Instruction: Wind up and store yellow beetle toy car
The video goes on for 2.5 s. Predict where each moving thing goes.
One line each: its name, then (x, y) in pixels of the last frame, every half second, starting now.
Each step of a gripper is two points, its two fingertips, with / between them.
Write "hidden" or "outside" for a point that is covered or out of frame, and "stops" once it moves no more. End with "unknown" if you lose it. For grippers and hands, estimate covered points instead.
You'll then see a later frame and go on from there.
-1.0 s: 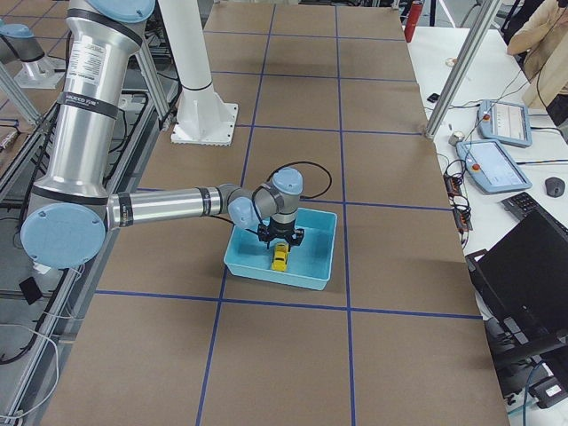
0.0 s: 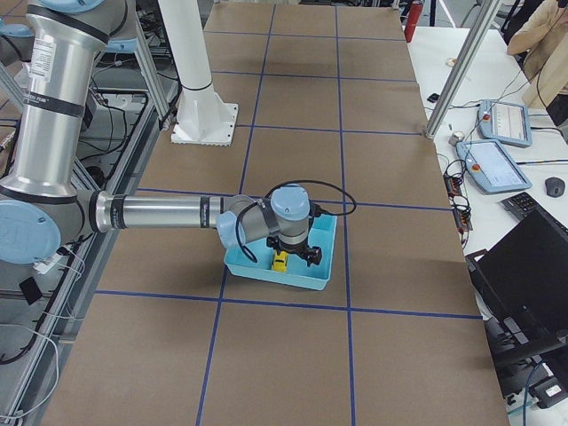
robot's right gripper: (280, 253)/(308, 263) (270, 297)/(287, 325) (290, 296)/(295, 329) (299, 291)/(300, 323) (302, 284)/(305, 315) (304, 277)/(308, 306)

